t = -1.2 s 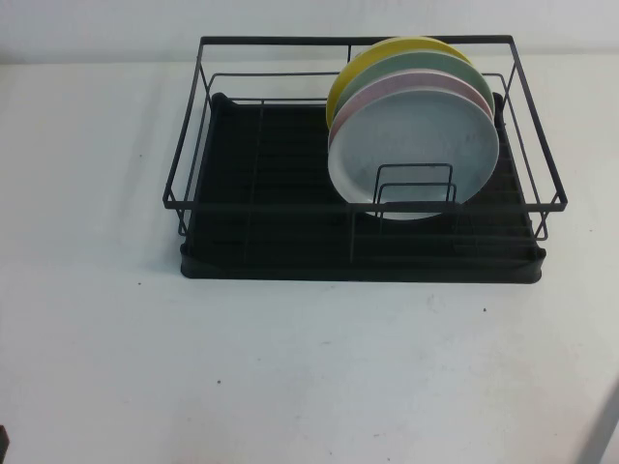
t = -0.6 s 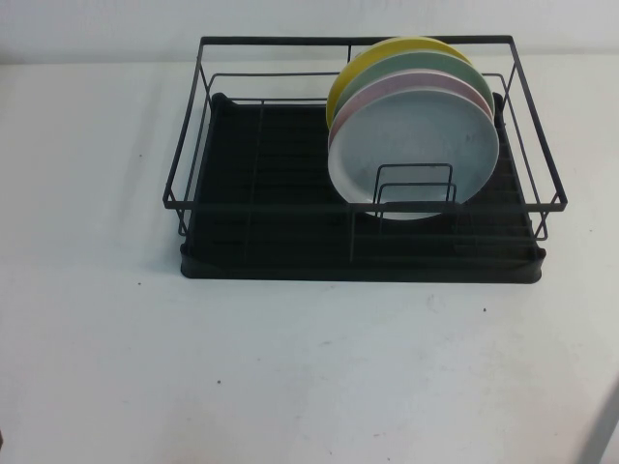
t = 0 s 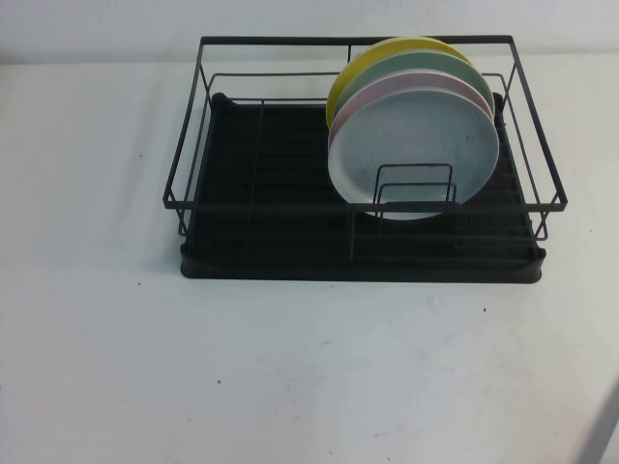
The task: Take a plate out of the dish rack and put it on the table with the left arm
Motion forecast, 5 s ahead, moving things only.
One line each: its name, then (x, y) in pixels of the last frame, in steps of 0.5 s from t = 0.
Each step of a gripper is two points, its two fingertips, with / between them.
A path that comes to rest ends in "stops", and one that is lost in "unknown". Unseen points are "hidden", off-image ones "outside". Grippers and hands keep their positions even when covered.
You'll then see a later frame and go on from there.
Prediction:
grey-blue plate: (413, 153) (413, 153) (413, 153) (413, 153) (415, 153) (416, 153) (418, 154) (440, 49) (420, 233) (365, 346) (350, 364)
robot's left gripper: outside (32, 372)/(32, 372) (114, 213)/(114, 213) (281, 83)/(282, 85) (365, 83)/(387, 115) (386, 92)/(405, 125) (381, 109)/(394, 130) (385, 1)/(389, 8) (346, 164)/(351, 166) (293, 335)/(299, 336) (249, 320)/(284, 332)

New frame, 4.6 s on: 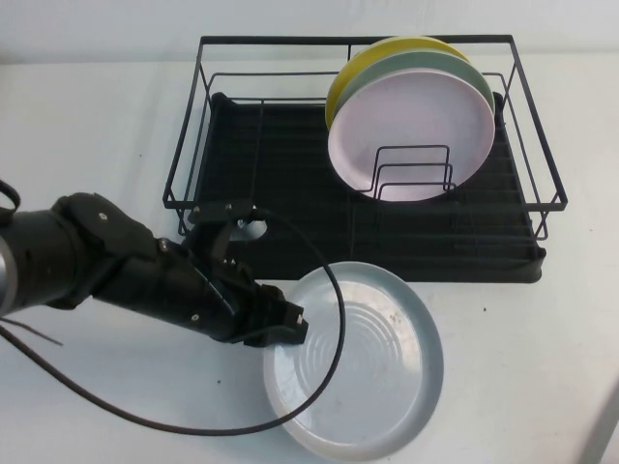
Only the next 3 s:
robot's left gripper: (293, 332)/(299, 333) (238, 311)/(274, 324) (194, 274)/(195, 274) (133, 402)/(133, 402) (61, 390)/(61, 390) outside outside

